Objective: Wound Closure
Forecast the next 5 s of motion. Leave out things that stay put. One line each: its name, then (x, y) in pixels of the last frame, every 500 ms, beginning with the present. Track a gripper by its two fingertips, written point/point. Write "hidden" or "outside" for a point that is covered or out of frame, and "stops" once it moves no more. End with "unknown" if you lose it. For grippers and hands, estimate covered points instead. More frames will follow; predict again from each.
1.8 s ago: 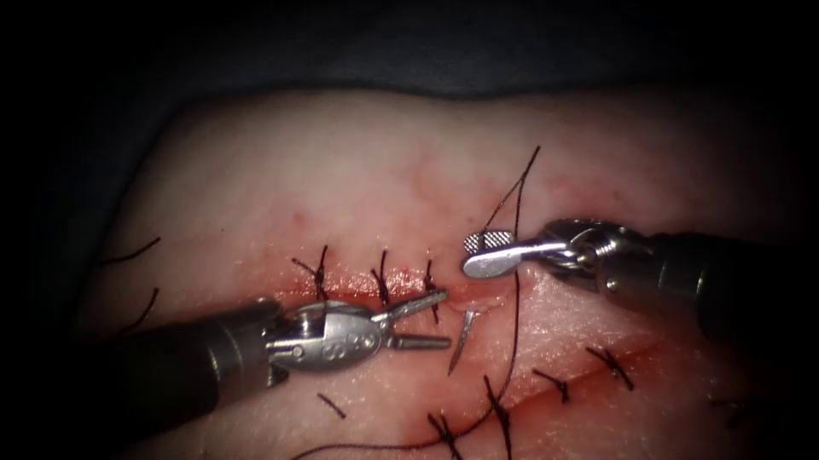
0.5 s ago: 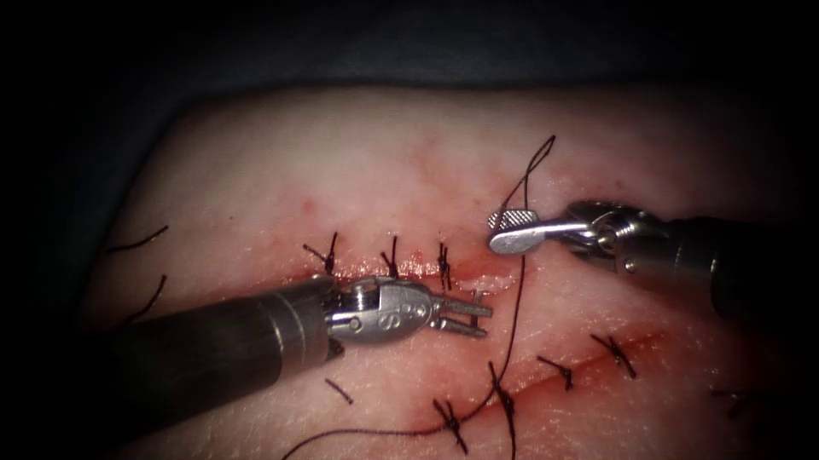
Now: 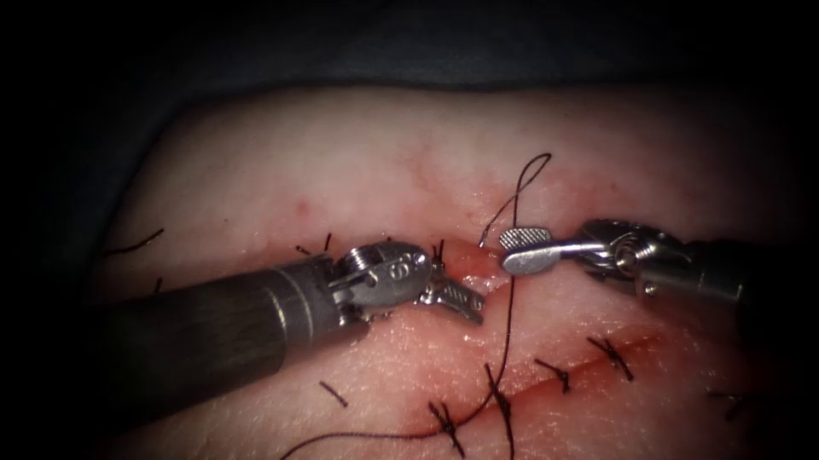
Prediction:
curved metal needle: (476, 287) (454, 349) (444, 278) (418, 181) (389, 112) (393, 141) (398, 166) (412, 180) (428, 192) (440, 201) (450, 207)
black suture thread: (499, 351) (493, 351) (481, 343) (464, 308) (449, 262) (448, 265) (448, 272) (475, 282) (514, 286) (531, 284) (535, 284)
left gripper: (484, 303)/(480, 321) (466, 363)/(459, 381) (461, 309)/(458, 334) (435, 225)/(435, 256) (399, 164)/(400, 196) (393, 198)/(396, 228) (388, 225)/(390, 253) (400, 242)/(402, 268) (421, 253)/(420, 277) (434, 258)/(433, 280) (443, 264)/(444, 287)
right gripper: (500, 239)/(503, 264) (504, 253)/(507, 281) (487, 282)/(481, 321) (486, 291)/(470, 344) (511, 273)/(487, 331) (503, 281)/(483, 324) (443, 330)/(435, 348) (547, 316)/(545, 325) (697, 248)/(692, 264) (773, 188)/(763, 218) (657, 146)/(644, 187)

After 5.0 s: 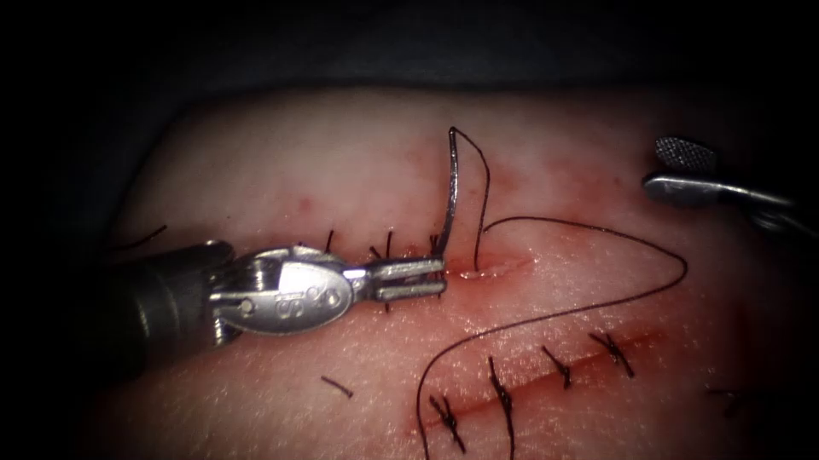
curved metal needle: (450, 207) (476, 227) (479, 233) (482, 235) (475, 241) (505, 241) (516, 232) (521, 241) (516, 259) (494, 224) (489, 230)
left gripper: (443, 264)/(444, 287) (475, 284)/(477, 305) (481, 294)/(482, 314) (486, 296)/(486, 316) (485, 302)/(486, 324) (448, 255)/(467, 327) (470, 264)/(473, 288) (479, 277)/(477, 286) (475, 256)/(471, 264) (461, 268)/(456, 277) (468, 262)/(449, 289)
right gripper: (657, 146)/(644, 187) (526, 193)/(517, 226) (479, 202)/(466, 231) (464, 206)/(451, 233) (443, 219)/(438, 231) (474, 203)/(470, 216) (487, 178)/(484, 194) (491, 183)/(488, 200) (485, 197)/(481, 218) (475, 158)/(470, 180) (477, 172)/(472, 195)

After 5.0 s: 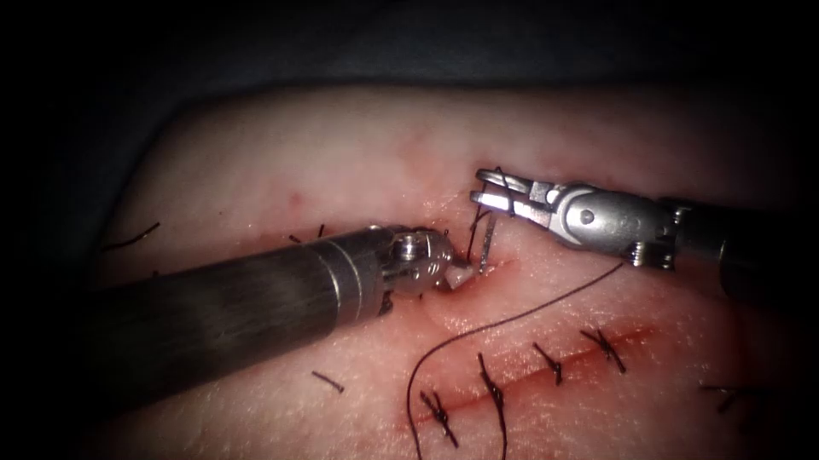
curved metal needle: (489, 230) (488, 234) (488, 239) (487, 234) (486, 233) (485, 233) (486, 234) (485, 256) (486, 248) stops
black suture thread: (529, 279) (530, 281) (531, 283) (531, 284) (531, 286) (530, 288) (527, 291) (525, 300) (527, 294) (527, 289) (525, 287)
left gripper: (468, 262)/(449, 289) (468, 264)/(454, 286) (467, 265)/(459, 282) (480, 244)/(479, 265) (473, 299)/(474, 313) (474, 331)/(476, 344) (482, 348)/(484, 362) (480, 355)/(480, 368) (491, 359)/(491, 372) stops
right gripper: (477, 172)/(472, 195) (476, 187)/(471, 210) (474, 201)/(470, 224) (471, 195)/(466, 218) (465, 194)/(461, 215) (462, 193)/(459, 212) (462, 195)/(458, 212) (458, 233)/(456, 249) (461, 211)/(458, 227) (461, 208)/(459, 224) (454, 207)/(453, 222)

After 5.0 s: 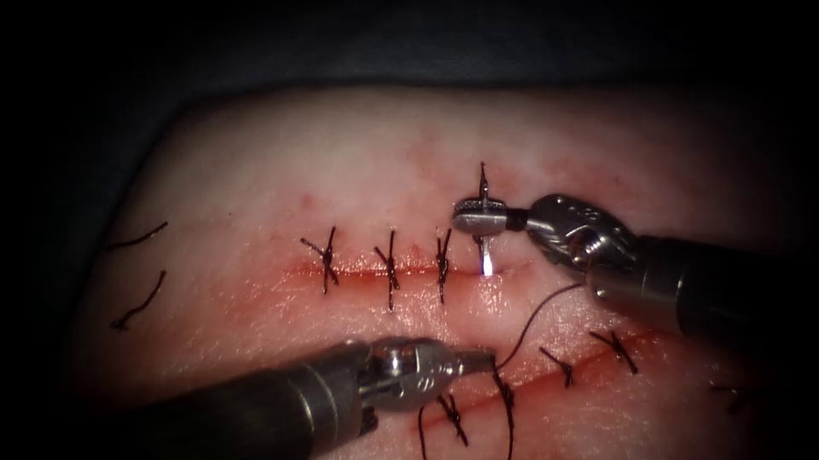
curved metal needle: (485, 244) (494, 256) (495, 266) (491, 276) (480, 278) (476, 260) (479, 259) (480, 259) (472, 261) (473, 270) (451, 304)
left gripper: (494, 354)/(494, 368) (496, 358)/(496, 371) (492, 364)/(492, 376) (491, 366)/(491, 379) (480, 352)/(480, 368) (463, 328)/(461, 353) (480, 316)/(475, 349) (513, 314)/(507, 351) (512, 325)/(512, 342) (505, 316)/(509, 333) (468, 337)/(465, 357)
right gripper: (454, 207)/(453, 222) (462, 221)/(461, 236) (463, 230)/(461, 247) (459, 246)/(456, 261) (455, 260)/(451, 279) (473, 219)/(471, 238) (499, 191)/(501, 202) (500, 198)/(502, 207) (509, 202)/(514, 211) (532, 184)/(540, 194) (532, 181)/(541, 192)

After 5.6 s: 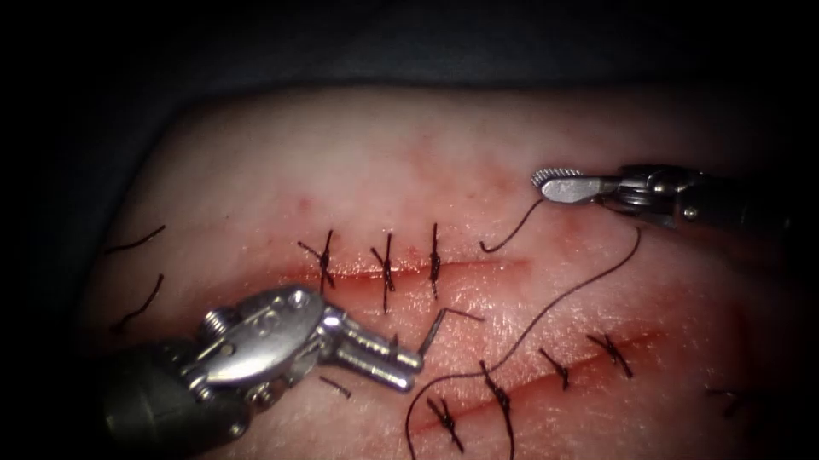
curved metal needle: (424, 346) (404, 332) (384, 318) (371, 310) (361, 336) (333, 347) (290, 290) (254, 246) (262, 247) (298, 240) (258, 227)
black suture thread: (518, 304) (517, 298) (515, 291) (511, 288) (490, 307) (470, 322) (454, 303) (442, 287) (438, 296) (422, 331) (401, 328)
left gripper: (422, 363)/(411, 385) (395, 371)/(386, 395) (367, 379)/(362, 405) (358, 383)/(354, 410) (370, 403)/(367, 426) (343, 413)/(340, 435) (301, 354)/(302, 378) (267, 308)/(271, 334) (275, 313)/(279, 339) (314, 302)/(318, 328) (279, 282)/(283, 307)
right gripper: (532, 176)/(541, 190) (508, 211)/(508, 239) (483, 245)/(474, 288) (471, 303)/(467, 314) (448, 387)/(446, 399) (418, 409)/(415, 433) (440, 339)/(432, 390) (459, 289)/(449, 348) (455, 333)/(451, 344) (387, 429)/(386, 446) (435, 363)/(433, 420)

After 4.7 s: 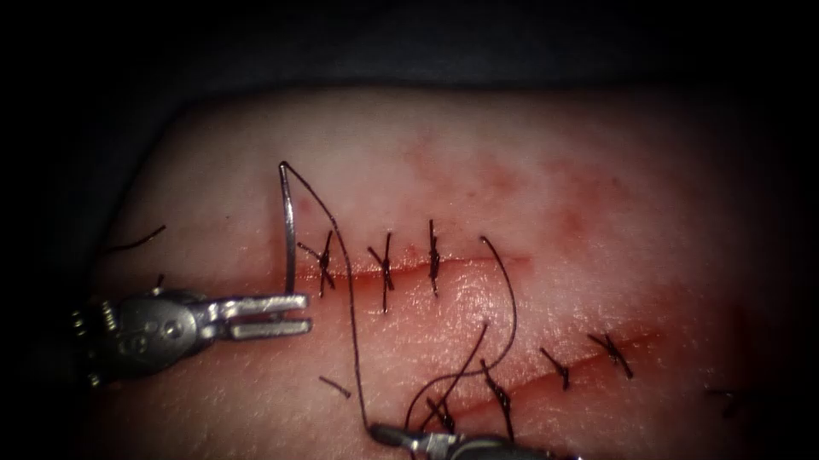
curved metal needle: (289, 240) (238, 218) (253, 219) (258, 219) (252, 217) (251, 217) (253, 217) stops
black suture thread: (417, 332) (390, 326) (390, 330) (385, 333) (377, 334) (377, 331) (371, 332) (354, 332) (358, 332) (351, 327) (344, 322)
left gripper: (307, 302)/(311, 326) (261, 270)/(265, 295) (276, 271)/(281, 296) (282, 271)/(287, 295) (276, 269)/(281, 293) (276, 269)/(280, 294) (278, 271)/(283, 295) stops
right gripper: (371, 431)/(374, 458) (477, 318)/(472, 394) (457, 354)/(453, 390) (439, 380)/(437, 416) (440, 359)/(439, 431) (450, 329)/(450, 375) (434, 374)/(431, 388) outside (444, 371)/(452, 442) outside outside

